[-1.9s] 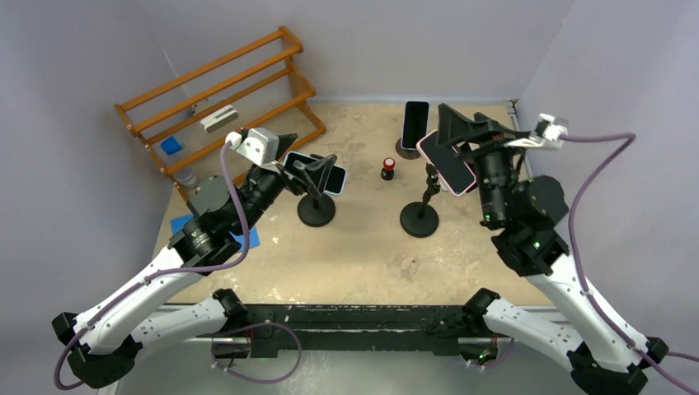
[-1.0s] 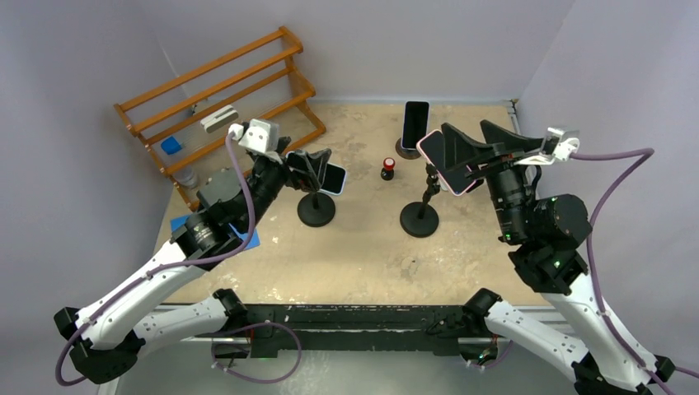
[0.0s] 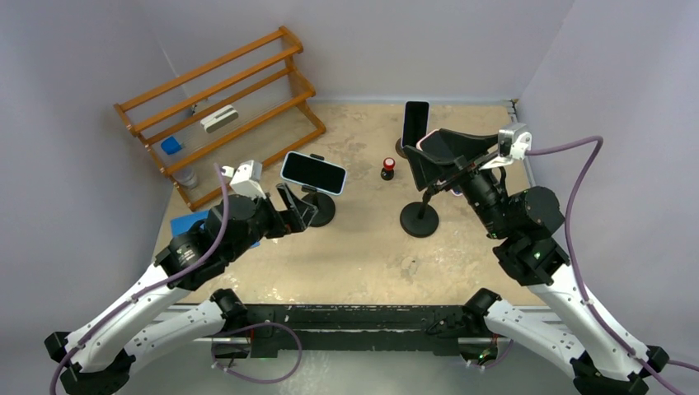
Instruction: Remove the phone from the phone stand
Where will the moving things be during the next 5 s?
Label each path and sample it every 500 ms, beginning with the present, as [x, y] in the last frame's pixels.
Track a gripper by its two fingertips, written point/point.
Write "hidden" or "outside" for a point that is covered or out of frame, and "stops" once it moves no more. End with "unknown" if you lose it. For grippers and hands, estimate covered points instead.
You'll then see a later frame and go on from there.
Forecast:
robot's left gripper: [285, 212]/[316, 207] [280, 198]/[303, 184] [284, 190]/[301, 180] [283, 187]/[295, 178] [282, 178]/[291, 171] [287, 178]/[294, 171] [285, 190]/[295, 183] [289, 185]/[297, 177] [292, 182]/[298, 175] [294, 181]/[300, 174] [296, 170]/[299, 165]
robot's right gripper: [405, 144]/[438, 128] [407, 149]/[437, 129] [409, 154]/[438, 133] [368, 149]/[391, 133] [353, 143]/[376, 129] stops

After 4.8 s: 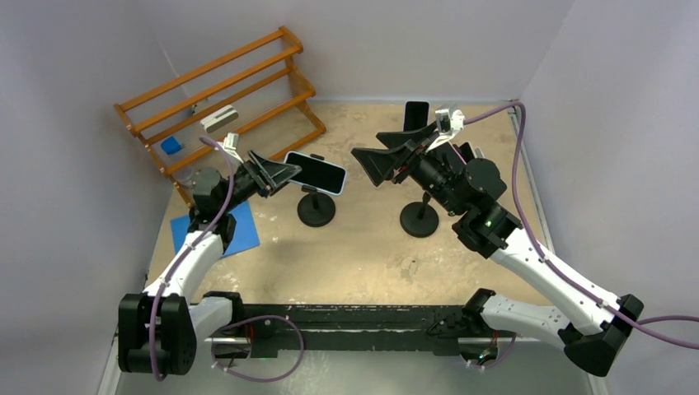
phone in light blue case: [315, 173] [315, 173] [316, 174] [317, 175] [319, 177] [325, 184] [333, 194] [337, 200] stops
black round-base phone stand: [316, 201] [316, 201] [316, 201] [317, 201] [318, 201] [322, 206] [329, 213] [334, 217] stops
robot's left gripper: [295, 173]/[299, 167] [300, 172]/[303, 168] [304, 173]/[306, 170] [305, 174]/[306, 173] [306, 174]/[307, 173] [311, 176]/[312, 175] [323, 182]/[323, 181] [328, 187]/[328, 186] stops
robot's right gripper: [354, 148]/[376, 133] [354, 148]/[377, 133] [353, 148]/[376, 133] [354, 148]/[377, 134] [364, 149]/[390, 136] [367, 150]/[396, 132] [348, 156]/[375, 136] [335, 156]/[364, 139] [337, 150]/[366, 142] [311, 164]/[342, 147] [321, 199]/[352, 181]

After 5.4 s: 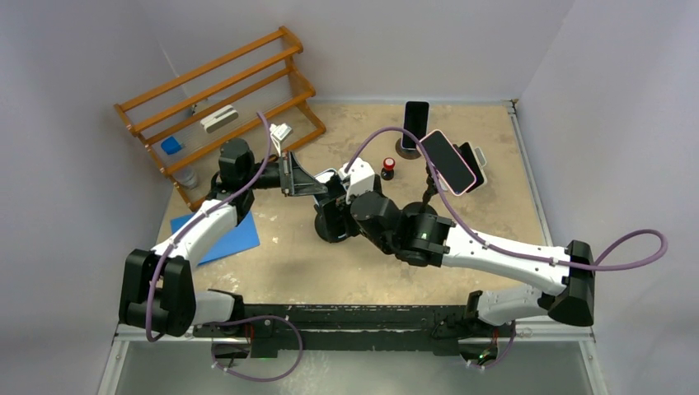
robot's left gripper: [327, 189]/[327, 188] [327, 187]/[327, 187] [327, 187]/[327, 187] [327, 186]/[328, 186] [327, 186]/[328, 186] [327, 186]/[328, 186] [321, 182]/[326, 184] [305, 190]/[318, 194] [303, 195]/[317, 199] [304, 202]/[317, 205] [318, 205]/[323, 209]

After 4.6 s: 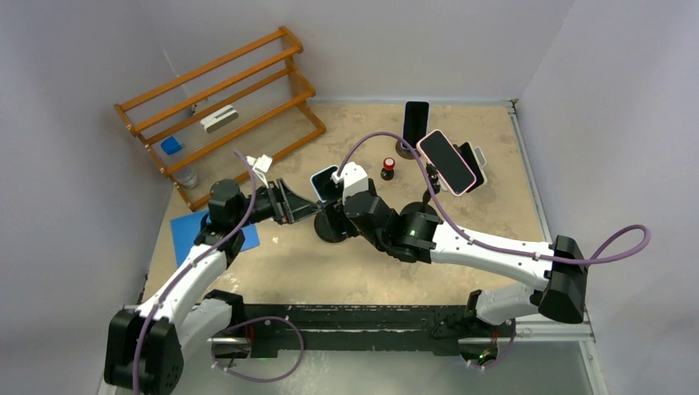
robot's right gripper: [329, 218]/[355, 203] [329, 218]/[355, 203] [329, 218]/[355, 203] [329, 218]/[355, 203] [329, 218]/[355, 203] [325, 218]/[356, 200] [332, 206]/[365, 189] [328, 209]/[359, 189] [328, 217]/[358, 196] stops

